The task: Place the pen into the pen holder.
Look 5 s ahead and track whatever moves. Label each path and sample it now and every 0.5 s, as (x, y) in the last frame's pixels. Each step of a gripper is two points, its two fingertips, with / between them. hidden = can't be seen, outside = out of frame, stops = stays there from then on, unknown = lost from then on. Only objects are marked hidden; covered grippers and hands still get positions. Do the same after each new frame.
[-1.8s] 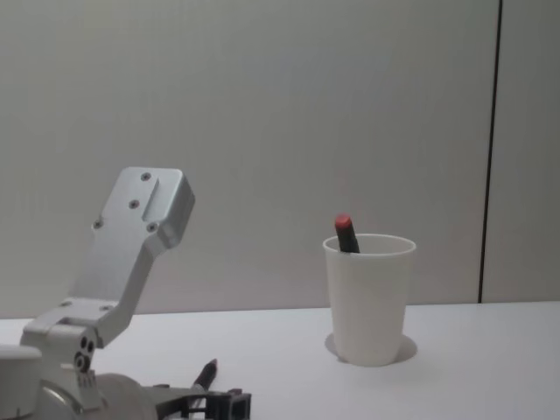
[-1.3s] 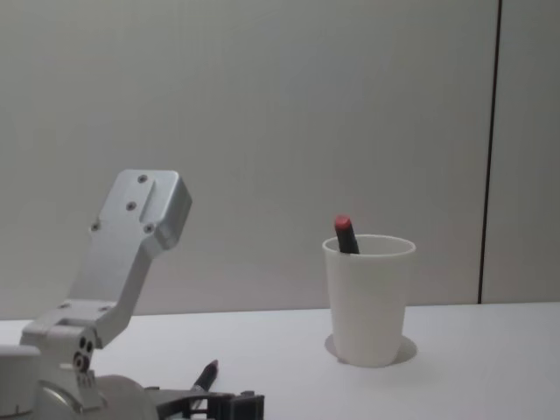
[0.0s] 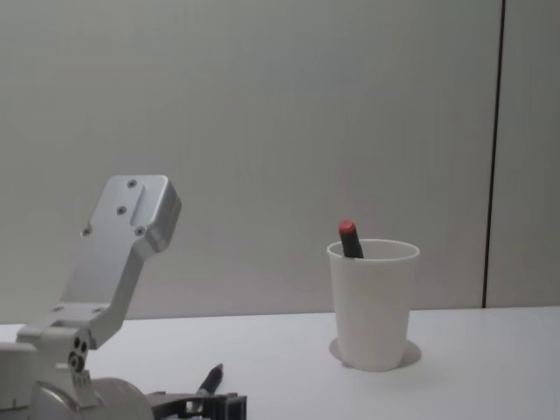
black pen: (200, 408) (201, 408) (201, 408) (201, 408) (201, 408) (199, 408) (198, 408) (198, 408) (189, 392) (165, 283) (165, 166)
left gripper: (159, 398)/(237, 404) (162, 399)/(232, 404) (165, 399)/(227, 404) (170, 400)/(222, 405) (174, 400)/(218, 405) (180, 401)/(215, 406) (186, 402)/(212, 406) (186, 402)/(212, 406) (178, 388)/(203, 392) (157, 285)/(180, 290) (158, 160)/(179, 164)

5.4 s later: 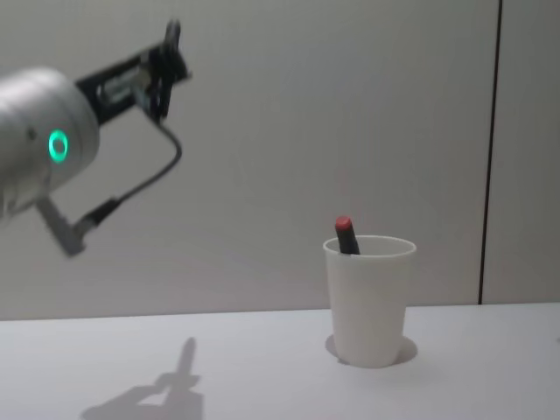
black pen: (165, 72) hidden hidden hidden (277, 2) (280, 4) (238, 2) (213, 3) (229, 2) (243, 2) (244, 2)
left gripper: (159, 60)/(178, 64) outside outside outside (262, 0)/(283, 0) (273, 0)/(294, 0) (232, 0)/(253, 0) (207, 0)/(228, 0) (223, 0)/(244, 2) (237, 0)/(257, 4) (239, 0)/(259, 6)
right gripper: outside (531, 82)/(558, 82) (504, 37)/(558, 46) (481, 9)/(540, 33) (454, 0)/(497, 25) (418, 0)/(444, 12) (429, 0)/(448, 17) (426, 0)/(447, 0) (383, 0)/(396, 1) (339, 0)/(343, 6) (295, 0)/(292, 11)

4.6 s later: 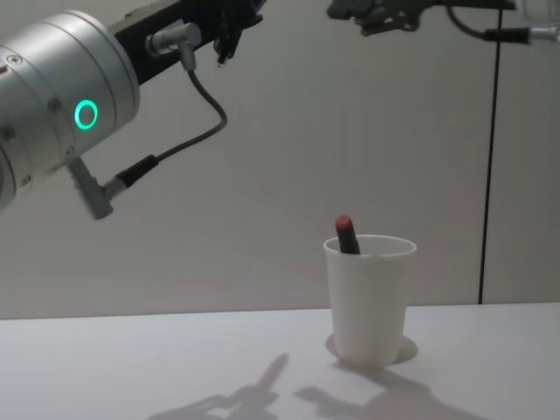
black pen: (243, 2) (244, 3) (244, 3) (244, 3) (247, 8) (246, 8) (244, 3) (243, 3) (302, 3) (429, 2) (516, 8)
left gripper: (237, 0)/(257, 4) (239, 0)/(259, 6) (239, 0)/(259, 6) (239, 0)/(259, 6) (239, 0)/(259, 6) (238, 0)/(258, 6) (232, 0)/(263, 4) (179, 0)/(291, 0) (179, 0)/(292, 0) (164, 0)/(278, 0) (101, 0)/(223, 0)
right gripper: (329, 0)/(332, 9) (286, 0)/(282, 11) (265, 0)/(256, 4) (253, 0)/(245, 0) (251, 0)/(246, 0) (251, 0)/(246, 0) (250, 0)/(245, 0) (252, 0)/(247, 0) (324, 0)/(318, 0) outside outside

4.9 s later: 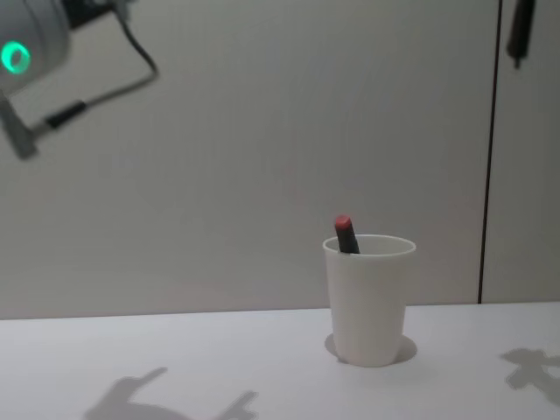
black pen: (526, 3) (478, 30) (430, 58) (370, 110) (335, 157) (352, 188) (351, 222) (350, 255) (349, 282) stops
left gripper: (101, 0)/(223, 0) outside outside outside outside outside outside outside outside (87, 0)/(185, 8) (126, 67)/(219, 84)
right gripper: outside outside (392, 31)/(403, 34) (342, 82)/(354, 86) (305, 129)/(317, 136) (319, 150)/(334, 157) (362, 143)/(396, 141) (406, 135)/(458, 124) (451, 132)/(516, 113) (503, 143)/(558, 126) (495, 175)/(558, 159)

